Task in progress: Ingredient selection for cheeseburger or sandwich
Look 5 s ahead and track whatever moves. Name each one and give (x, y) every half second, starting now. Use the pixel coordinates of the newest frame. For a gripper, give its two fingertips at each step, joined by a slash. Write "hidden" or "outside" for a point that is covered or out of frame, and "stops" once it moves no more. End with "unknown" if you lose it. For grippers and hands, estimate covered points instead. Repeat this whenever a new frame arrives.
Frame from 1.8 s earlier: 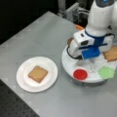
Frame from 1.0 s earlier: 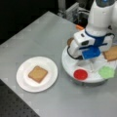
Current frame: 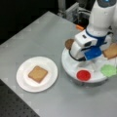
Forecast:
robot gripper: (82, 58)/(95, 51) (83, 58)/(94, 50) (84, 59)/(94, 49) (84, 59)/(94, 49) (83, 59)/(93, 49) (83, 59)/(93, 50) (82, 60)/(93, 51) (81, 60)/(92, 51) (80, 59)/(92, 51) (79, 57)/(93, 50) (78, 55)/(93, 49)

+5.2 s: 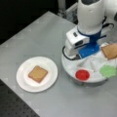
robot gripper: (78, 54)/(93, 48) (79, 48)/(96, 45) (76, 42)/(94, 42) (73, 36)/(91, 37) (71, 30)/(88, 33) (69, 30)/(85, 31) (68, 27)/(82, 29) (68, 30)/(80, 29) (66, 32)/(77, 30) (66, 35)/(75, 32) (65, 38)/(72, 34)

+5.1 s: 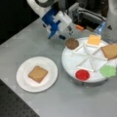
brown burger patty: (72, 44) (72, 44) (72, 44) (72, 44) (72, 44) (72, 44) (72, 44) (73, 43) (73, 43) (70, 39) (68, 37)
robot gripper: (64, 38)/(71, 34) (64, 41)/(70, 35) (64, 42)/(70, 36) (65, 44)/(70, 38) (65, 44)/(70, 39) (65, 44)/(70, 39) (66, 44)/(70, 39) (66, 42)/(69, 40) (67, 41)/(69, 40) (64, 38)/(66, 36) (61, 36)/(64, 34)

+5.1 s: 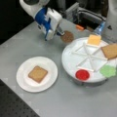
brown burger patty: (67, 37) (63, 35) (59, 36) (55, 40) (51, 45) (48, 51) (46, 57) (43, 62) (39, 66) (37, 68) (37, 68)
robot gripper: (61, 35)/(63, 34) (56, 33)/(58, 32) (52, 34)/(55, 33) (49, 38)/(52, 36) (45, 42)/(48, 42) (43, 48)/(45, 48) (41, 54)/(44, 54) (38, 59)/(41, 59) (34, 63)/(37, 63) (32, 65)/(35, 65) (31, 65)/(34, 65)

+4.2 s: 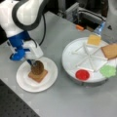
brown burger patty: (37, 68) (37, 68) (37, 68) (37, 68) (36, 69) (36, 71) (36, 71) (38, 72) (39, 73) (40, 75) (40, 75)
robot gripper: (32, 65)/(35, 65) (32, 65)/(35, 65) (31, 65)/(34, 65) (31, 65)/(34, 66) (31, 66)/(34, 66) (31, 68)/(34, 68) (31, 68)/(34, 68) (29, 68)/(35, 68) (28, 67)/(37, 69) (26, 67)/(38, 68) (26, 64)/(37, 66)

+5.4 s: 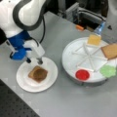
robot gripper: (29, 61)/(40, 63) (37, 55)/(49, 58) (48, 48)/(61, 53) (62, 41)/(76, 47) (70, 40)/(84, 46) (79, 42)/(92, 49) (81, 41)/(95, 49) (85, 44)/(99, 52) (84, 46)/(99, 53) (83, 47)/(98, 54) (83, 48)/(98, 55)

